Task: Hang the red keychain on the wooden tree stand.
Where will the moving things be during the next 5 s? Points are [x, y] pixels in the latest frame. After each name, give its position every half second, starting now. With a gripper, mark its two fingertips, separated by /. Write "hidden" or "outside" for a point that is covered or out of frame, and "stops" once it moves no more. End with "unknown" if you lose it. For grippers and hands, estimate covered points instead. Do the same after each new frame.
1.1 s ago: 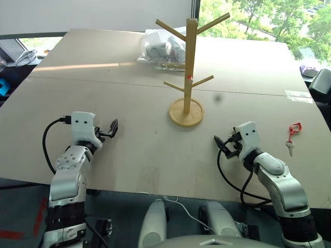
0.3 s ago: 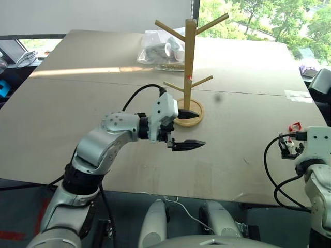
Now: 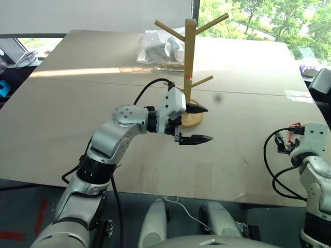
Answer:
red keychain with key: [293, 137] [293, 138] [293, 138] [271, 130] [228, 115] [223, 117] [223, 117] [223, 117] [222, 117] [217, 115] [208, 105]
left gripper: [208, 111]/[213, 138] [207, 111]/[211, 139] [206, 111]/[210, 139] [197, 109]/[203, 136] [175, 108]/[187, 131] [158, 105]/[174, 125] [165, 105]/[180, 126] [167, 104]/[181, 127] [167, 104]/[182, 127] [161, 100]/[176, 123] [150, 92]/[166, 114]
right gripper: [276, 132]/[299, 132] [281, 130]/[296, 133] [290, 134]/[293, 134] [277, 128]/[279, 128] [244, 117]/[246, 115] [230, 119]/[232, 117] [221, 119]/[235, 114] [220, 117]/[234, 114] [225, 117]/[227, 116] [218, 116]/[220, 114] [206, 106]/[208, 103]

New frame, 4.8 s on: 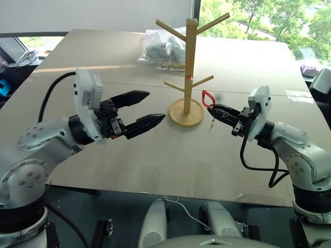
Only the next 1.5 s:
red keychain with key: [210, 107] [204, 101] [198, 94] [194, 92]
left gripper: [150, 93]/[166, 115] [151, 90]/[167, 112] [152, 87]/[168, 110] [153, 85]/[169, 109]
right gripper: [207, 109]/[210, 105] [202, 102]/[204, 99] [196, 95]/[199, 92] [192, 92]/[194, 89]

